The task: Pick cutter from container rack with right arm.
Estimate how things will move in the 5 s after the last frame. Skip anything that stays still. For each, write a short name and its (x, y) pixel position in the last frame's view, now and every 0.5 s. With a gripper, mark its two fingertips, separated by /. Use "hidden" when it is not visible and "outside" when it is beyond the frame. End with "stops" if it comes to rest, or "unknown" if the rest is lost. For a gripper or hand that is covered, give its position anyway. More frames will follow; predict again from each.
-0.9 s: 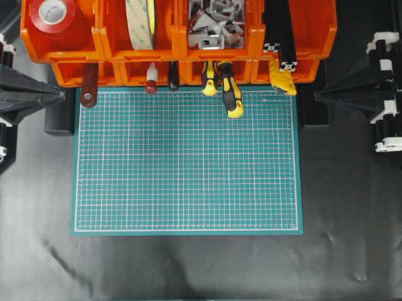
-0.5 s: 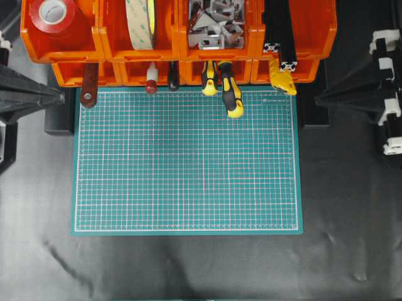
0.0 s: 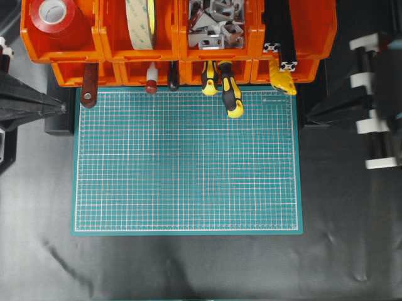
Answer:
yellow utility cutter: (279, 71) (279, 71) (279, 71) (279, 71) (279, 71) (278, 76) (282, 100) (271, 162) (212, 192) (180, 166) (172, 158)
robot's left gripper: (67, 105)/(66, 111) (71, 107)/(70, 113) (76, 110)/(76, 115) (76, 109)/(76, 115) (76, 109)/(75, 115) (76, 109)/(75, 114) (76, 108)/(75, 114) (73, 108)/(72, 113) (69, 106)/(68, 112) (67, 114)/(66, 120) (67, 116)/(66, 122)
robot's right gripper: (310, 123)/(309, 114) (305, 113)/(306, 105) (305, 137)/(307, 107) (283, 127)/(287, 86) (273, 118)/(276, 79) (273, 112)/(276, 92) (281, 130)/(285, 111) (274, 205)/(276, 182) (217, 239)/(212, 221) (187, 203)/(178, 188) (179, 190)/(170, 175)

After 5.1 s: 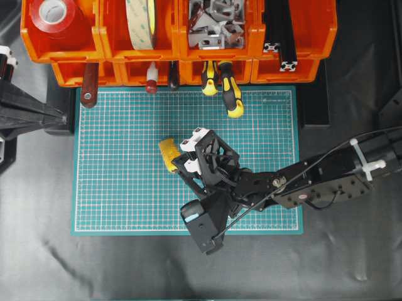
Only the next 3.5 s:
yellow utility cutter: (171, 156) (175, 161) (182, 165) (187, 167) stops
robot's left gripper: (67, 116)/(66, 122) (68, 117)/(67, 123) (68, 117)/(67, 122) (68, 117)/(67, 123) (68, 117)/(67, 122) (62, 117)/(61, 123) (42, 113)/(41, 119) (41, 114)/(40, 119)
robot's right gripper: (179, 191)/(169, 176) (186, 201)/(176, 186) (201, 221)/(181, 192) (208, 227)/(190, 194) (216, 211)/(204, 170) (253, 196)/(247, 145) (299, 179)/(293, 124) (336, 161)/(328, 108)

